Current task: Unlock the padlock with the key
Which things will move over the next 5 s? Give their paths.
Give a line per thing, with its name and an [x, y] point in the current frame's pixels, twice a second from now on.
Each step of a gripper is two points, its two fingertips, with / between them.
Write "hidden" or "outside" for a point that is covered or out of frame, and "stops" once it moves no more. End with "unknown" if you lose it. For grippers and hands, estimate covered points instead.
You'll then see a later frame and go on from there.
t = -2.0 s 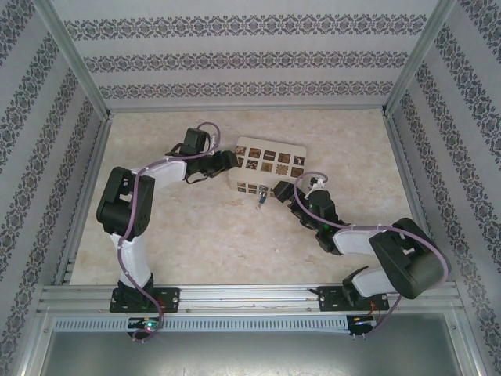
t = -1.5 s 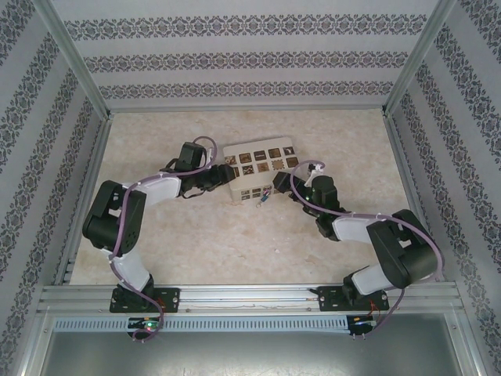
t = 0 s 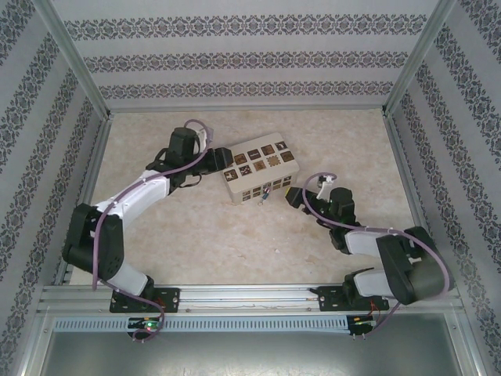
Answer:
small silver key: [261, 202] [261, 202] [261, 202] [261, 202] [260, 201] [259, 200] [258, 200] [260, 199] [261, 198] [263, 197] [268, 194]
robot's left gripper: [224, 161]/[233, 158] [244, 166]/[252, 164] [245, 174]/[253, 171] stops
robot's right gripper: [287, 189]/[299, 193] [277, 190]/[284, 194] [270, 182]/[276, 185] [265, 182]/[270, 186] [264, 183]/[269, 186] [262, 186]/[267, 189] [262, 188]/[266, 189] [265, 189]/[265, 190] [269, 189]/[269, 190] [270, 188]/[270, 188] [276, 183]/[276, 184]

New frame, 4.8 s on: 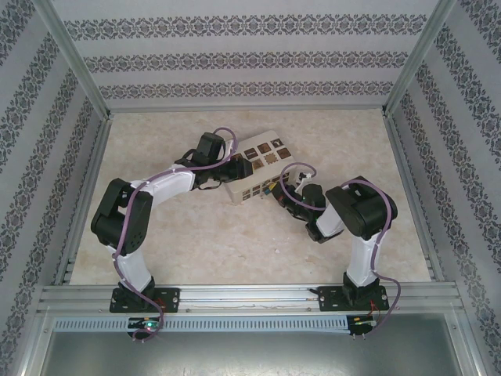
small blue padlock: [267, 190] [279, 186] [287, 184] [295, 198] [300, 222] [303, 235] [301, 238] stops
small silver key: [263, 196] [276, 191] [284, 190] [293, 204] [300, 229] [301, 243] stops
robot's left gripper: [244, 174]/[253, 172] [240, 176]/[249, 173] [212, 162]/[227, 160] [179, 147]/[205, 148] [169, 128]/[199, 134] [167, 123]/[198, 128] [164, 125]/[196, 130] [162, 126]/[193, 130] [159, 126]/[190, 129] [148, 134]/[179, 133] [133, 157]/[164, 152]
robot's right gripper: [272, 186]/[272, 186] [284, 182]/[285, 182] [292, 179]/[292, 179] [295, 189]/[295, 189] [303, 216]/[304, 216] [303, 233]/[304, 233] [300, 233]/[300, 233] [296, 230]/[302, 232] [307, 213]/[314, 217] [327, 194]/[338, 198] [331, 186]/[354, 190]

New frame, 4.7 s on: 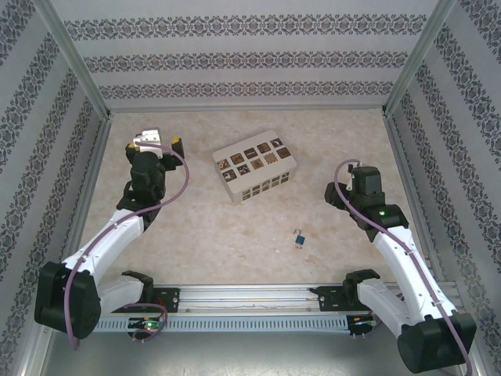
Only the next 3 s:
robot's left gripper: [140, 142]/[172, 139] [130, 166]/[161, 160] [125, 179]/[156, 172] [126, 185]/[156, 179] [128, 191]/[157, 186] [136, 186]/[165, 183] [140, 182]/[167, 180]
robot's right gripper: [331, 189]/[345, 193] [330, 187]/[356, 190] [322, 179]/[348, 179] [317, 174]/[343, 171] [321, 171]/[346, 170] stops

